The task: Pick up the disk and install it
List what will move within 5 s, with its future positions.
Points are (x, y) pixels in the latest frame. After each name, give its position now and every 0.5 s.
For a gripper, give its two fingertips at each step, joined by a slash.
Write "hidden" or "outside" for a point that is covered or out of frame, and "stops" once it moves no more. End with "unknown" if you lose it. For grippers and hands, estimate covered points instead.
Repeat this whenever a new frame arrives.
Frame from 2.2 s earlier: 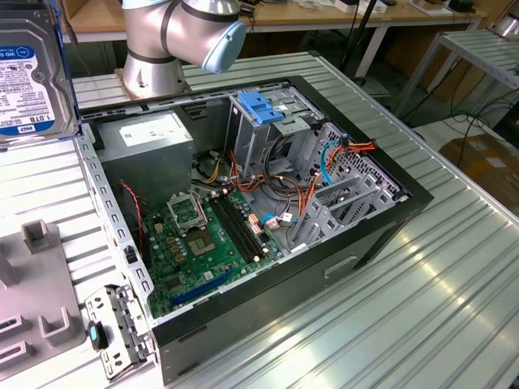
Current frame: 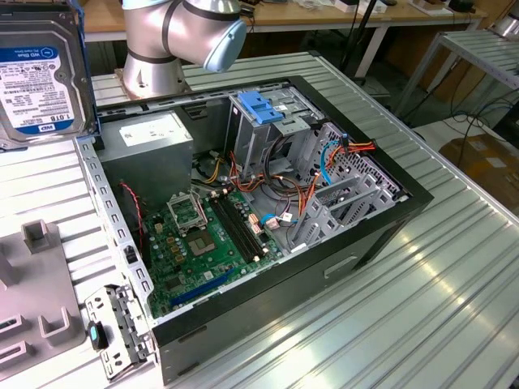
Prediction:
hard disk in blue caddy: (28, 78) (33, 77) (39, 76) (43, 76) (57, 75) (65, 75) (69, 75) (71, 75) (72, 75) (74, 75) (77, 75)
gripper: outside outside outside outside/(2, 62) (17, 44)/(22, 59) (27, 43)/(32, 59) (30, 43)/(35, 59) (33, 44)/(38, 59) (35, 44)/(40, 59) (38, 44)/(43, 59) (41, 44)/(47, 60)

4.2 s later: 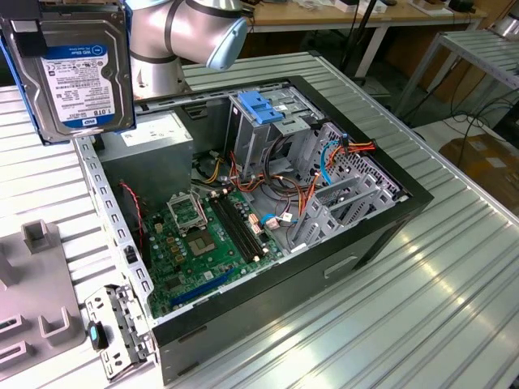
hard disk in blue caddy: (73, 75) (75, 75) (78, 75) (80, 75) (81, 75) (83, 75) (84, 75) (86, 75) (89, 75) (93, 74) (104, 73)
gripper: (36, 44)/(41, 59) (40, 44)/(45, 60) (42, 44)/(48, 60) (44, 44)/(50, 60) (47, 45)/(52, 60) (48, 45)/(54, 60) (50, 45)/(56, 60) (52, 45)/(58, 60) (54, 45)/(60, 60) (60, 44)/(66, 59) (73, 43)/(79, 58)

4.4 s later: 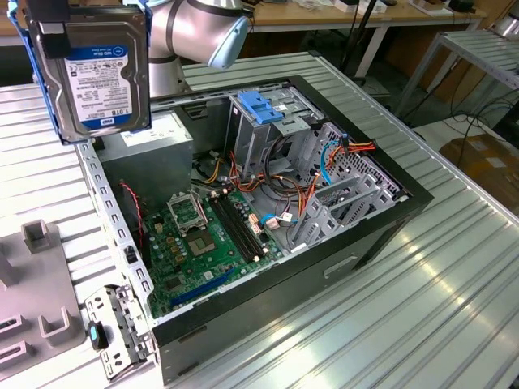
hard disk in blue caddy: (91, 75) (101, 74) (114, 72) (130, 70) (142, 69) (149, 68) (155, 67) (162, 67) stops
gripper: (58, 44)/(65, 60) (69, 44)/(75, 58) (84, 42)/(91, 57) (101, 41)/(109, 55) (117, 39)/(125, 53) (125, 39)/(133, 52) (132, 38)/(141, 51) (137, 38)/(145, 51) stops

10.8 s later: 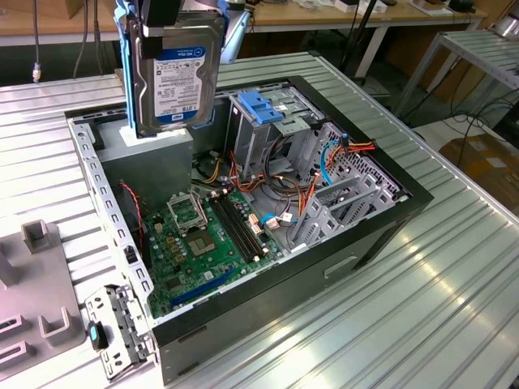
hard disk in blue caddy: (174, 74) (175, 75) (177, 76) (178, 78) (179, 79) (180, 81) (182, 82) (184, 83) (189, 84) (193, 86) (198, 87)
gripper: (146, 44)/(155, 58) (147, 46)/(156, 60) (148, 48)/(157, 62) (149, 49)/(158, 63) (150, 50)/(159, 64) (151, 52)/(160, 66) (152, 53)/(161, 67) (153, 55)/(163, 69) (158, 58)/(168, 73) (167, 58)/(177, 73) (170, 58)/(180, 73)

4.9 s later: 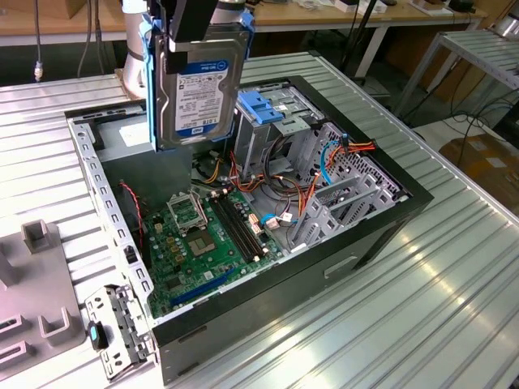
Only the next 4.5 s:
hard disk in blue caddy: (197, 87) (201, 88) (205, 89) (208, 91) (210, 92) (213, 94) (215, 96) (217, 97) (218, 100) (219, 101)
gripper: (169, 58)/(180, 73) (173, 59)/(183, 73) (178, 60)/(188, 75) (181, 62)/(192, 77) (183, 64)/(194, 79) (186, 66)/(197, 80) (188, 67)/(199, 82) (190, 69)/(201, 84) (192, 71)/(203, 86) (192, 72)/(204, 87)

